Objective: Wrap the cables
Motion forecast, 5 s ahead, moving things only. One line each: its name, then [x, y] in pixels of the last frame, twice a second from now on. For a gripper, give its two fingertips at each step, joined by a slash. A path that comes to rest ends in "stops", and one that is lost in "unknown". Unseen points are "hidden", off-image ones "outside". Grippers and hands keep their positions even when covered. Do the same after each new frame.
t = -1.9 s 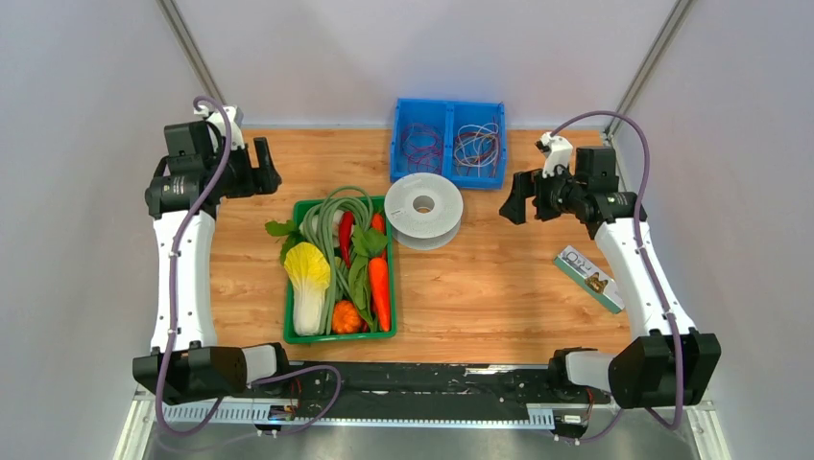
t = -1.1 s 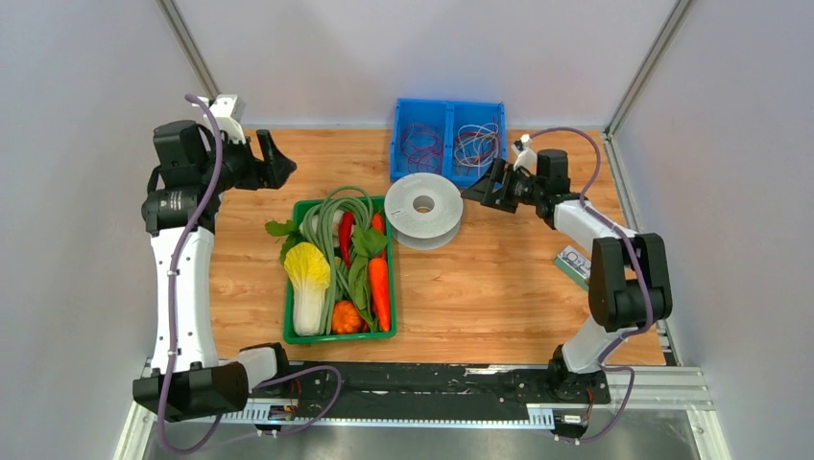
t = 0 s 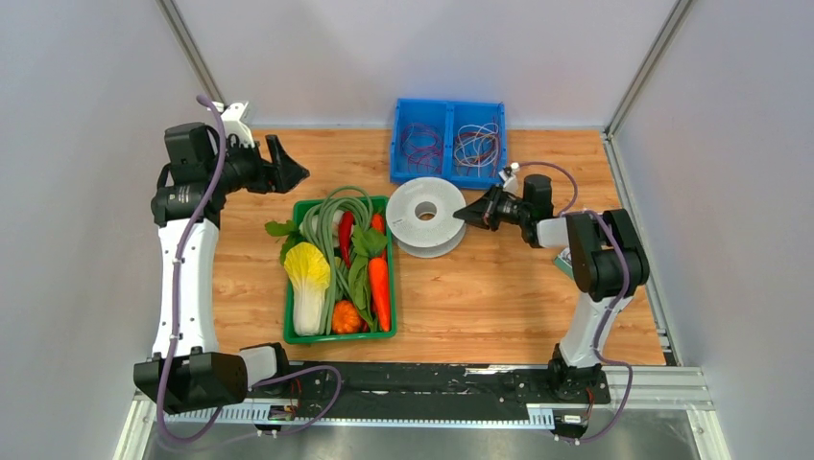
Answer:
grey plastic spool: [426, 217] [449, 259] [448, 287] stops
thin white cable: [477, 146] [477, 146] [477, 146] [477, 146] [477, 146] [477, 146] [477, 147] [479, 132] [482, 106] [481, 92] [482, 91]
robot's left gripper: [282, 170]/[307, 171] [291, 179]/[314, 178] [295, 183]/[317, 183] [290, 184]/[314, 187] [247, 135]/[282, 146] [260, 152]/[291, 164] [267, 158]/[295, 167] [275, 157]/[300, 164] [277, 153]/[302, 157] [293, 140]/[315, 147] [356, 145]/[370, 162]
robot's right gripper: [456, 215]/[456, 215] [480, 253]/[480, 253] [478, 279]/[479, 280] [492, 255]/[508, 265] [505, 136]/[533, 122] [468, 141]/[486, 113] [484, 124]/[487, 118] [497, 65]/[497, 65] outside outside outside

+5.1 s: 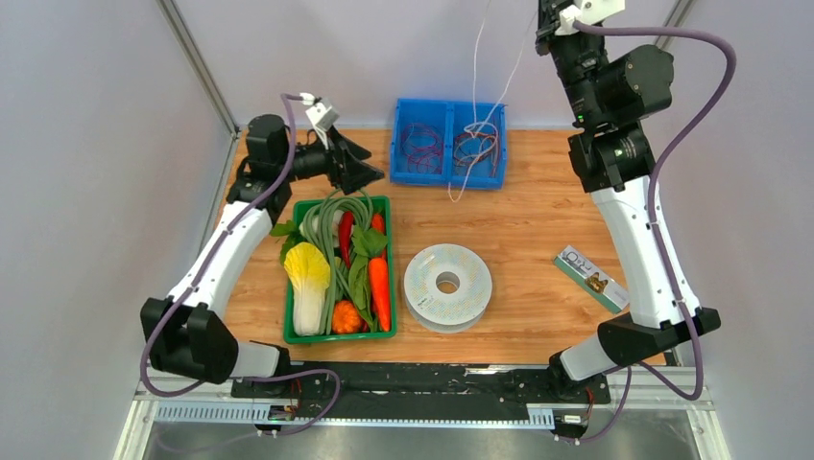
thin white cable: [483, 94] [471, 105] [461, 100] [464, 101] [466, 106] [466, 112] [464, 127] [459, 176] [468, 166] [476, 195] [484, 217]
robot's left gripper: [372, 156]/[384, 174] [418, 197]/[426, 201] [422, 201]/[430, 197] [424, 193]/[431, 190] [422, 194]/[430, 191] [435, 216]/[437, 216] [418, 218]/[418, 218] [341, 206]/[341, 206] [299, 164]/[299, 164] [330, 181]/[330, 181] [404, 208]/[404, 208]
robot's right gripper: outside outside outside outside outside outside [511, 34]/[511, 34] [575, 134]/[575, 134] [599, 174]/[599, 174] [587, 187]/[602, 172] [522, 196]/[541, 172]

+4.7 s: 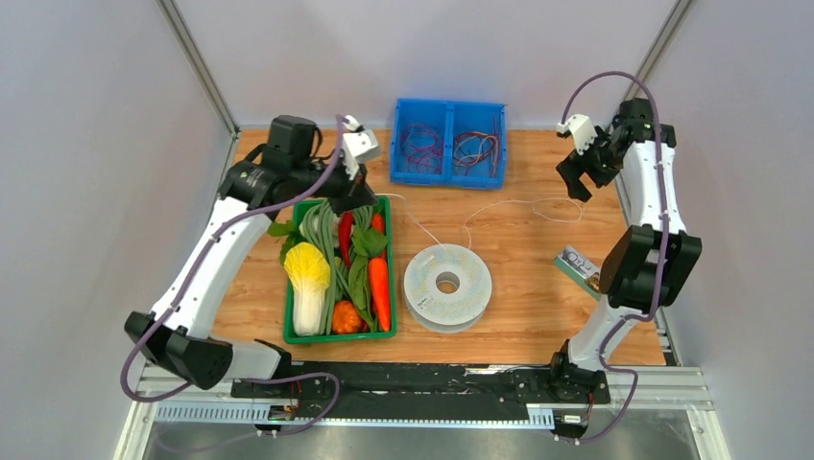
thin white cable: [482, 216] [485, 219] [486, 221] [486, 219] [486, 215] [485, 217] [486, 218] [485, 223] [484, 232] stops
robot's left gripper: [377, 201]/[377, 201] [414, 213]/[414, 213] [421, 213]/[421, 213] [388, 179]/[395, 200] [411, 156]/[414, 172] [421, 170]/[421, 178] [417, 186]/[417, 186] [413, 203]/[413, 203] [417, 206]/[417, 206] [422, 210]/[422, 210] [424, 209]/[424, 209]
robot's right gripper: [571, 196]/[593, 171] [460, 205]/[470, 178] [427, 214]/[429, 206] [438, 197]/[438, 197] [438, 191]/[438, 191] [439, 194]/[439, 194] [443, 199]/[443, 199] [447, 215]/[450, 186] [434, 222]/[441, 184] [429, 219]/[433, 193] [429, 219]/[431, 203]

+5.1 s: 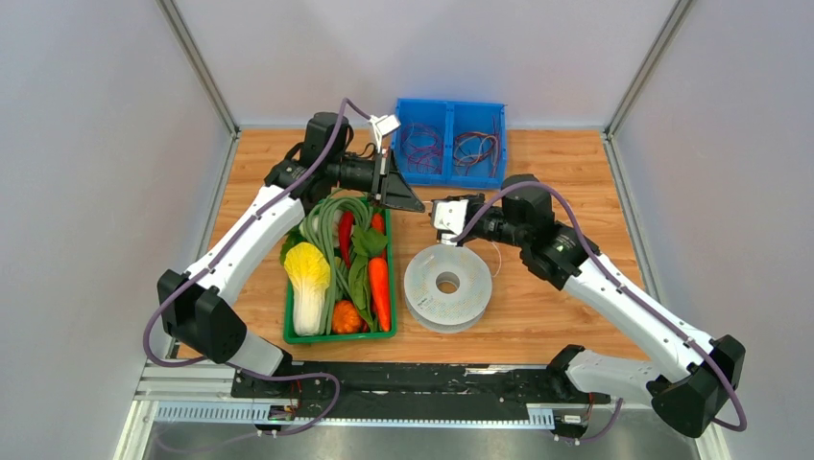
grey plastic spool: [448, 288] [448, 288] [448, 288] [448, 288] [448, 288] [445, 270] [445, 267] [445, 276] stops
thin white cable: [486, 238] [486, 238] [505, 231] [526, 222] [530, 221] [527, 223] [522, 228] [519, 233] [524, 230] stops
robot's left gripper: [425, 208]/[425, 208] [424, 210]/[424, 210] [400, 206]/[411, 210] [420, 232]/[432, 238] [426, 260]/[434, 264] [440, 258]/[440, 258] [430, 275]/[430, 275] [438, 264]/[437, 286] [422, 224]/[421, 249] [435, 243]/[435, 250] [443, 244]/[443, 244]
robot's right gripper: [428, 214]/[430, 204] [429, 206]/[429, 206] [469, 186]/[469, 186] [545, 165]/[545, 165] [553, 167]/[553, 167] [552, 169]/[552, 169] [532, 202]/[532, 202] [513, 223]/[513, 223] [506, 249]/[506, 249] [491, 262]/[491, 262] [470, 259]/[470, 259]

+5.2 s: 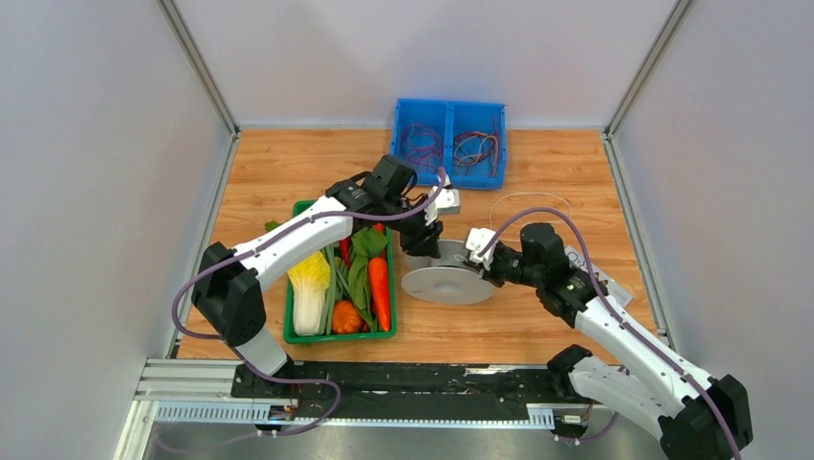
robot's left gripper: [440, 246]/[441, 257] [448, 251]/[447, 270] [455, 248]/[454, 262] [457, 248]/[456, 262] [456, 251]/[456, 253] [456, 253]/[456, 253] [456, 251]/[456, 253] [456, 250]/[455, 258] [457, 251]/[457, 256] [457, 252]/[457, 252] [447, 249]/[447, 249]
robot's right gripper: [463, 263]/[463, 263] [460, 262]/[460, 262] [454, 261]/[454, 261] [454, 258]/[454, 258] [453, 257]/[453, 257] [454, 263]/[457, 256] [459, 258]/[459, 258] [459, 257]/[459, 257] [457, 257]/[457, 257] [457, 257]/[458, 256] [480, 256]/[495, 237]

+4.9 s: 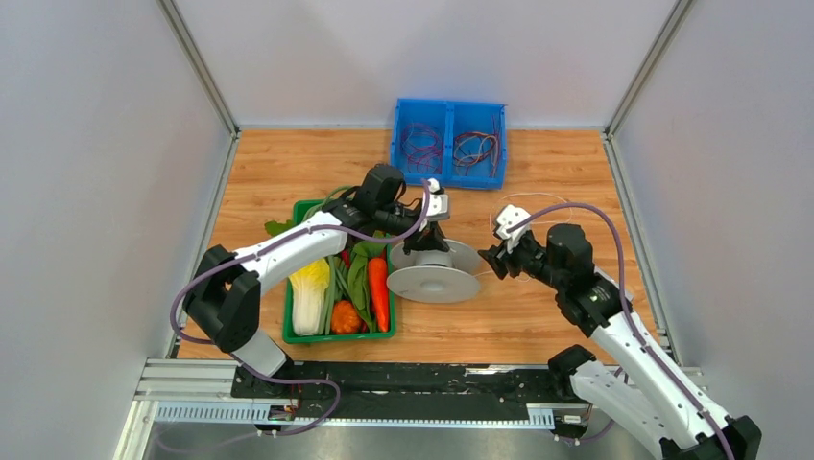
grey plastic spool: [435, 271] [424, 272] [417, 271] [415, 266] [416, 249] [434, 189] [425, 152] [430, 165] [434, 174] [436, 184] [441, 208]
thin white cable: [515, 226] [511, 230] [509, 231] [508, 229] [507, 224] [506, 213] [489, 212] [483, 221] [484, 227] [488, 235] [492, 233]
robot's left gripper: [449, 249]/[449, 249] [437, 253]/[437, 253] [431, 255]/[431, 255] [427, 245]/[427, 245] [425, 236]/[425, 236] [425, 144]/[425, 144] [396, 123]/[396, 123] [404, 139]/[404, 139] [409, 140]/[409, 140] [416, 157]/[416, 157] [428, 174]/[428, 174]
robot's right gripper: [477, 253]/[491, 236] [483, 286]/[497, 256] [486, 286]/[488, 280] [501, 271]/[501, 271] [504, 270]/[504, 270] [501, 228]/[501, 228] [468, 216]/[468, 216] [456, 189]/[456, 189] [453, 174]/[455, 171] [452, 163]/[454, 160] [443, 148]/[443, 148]

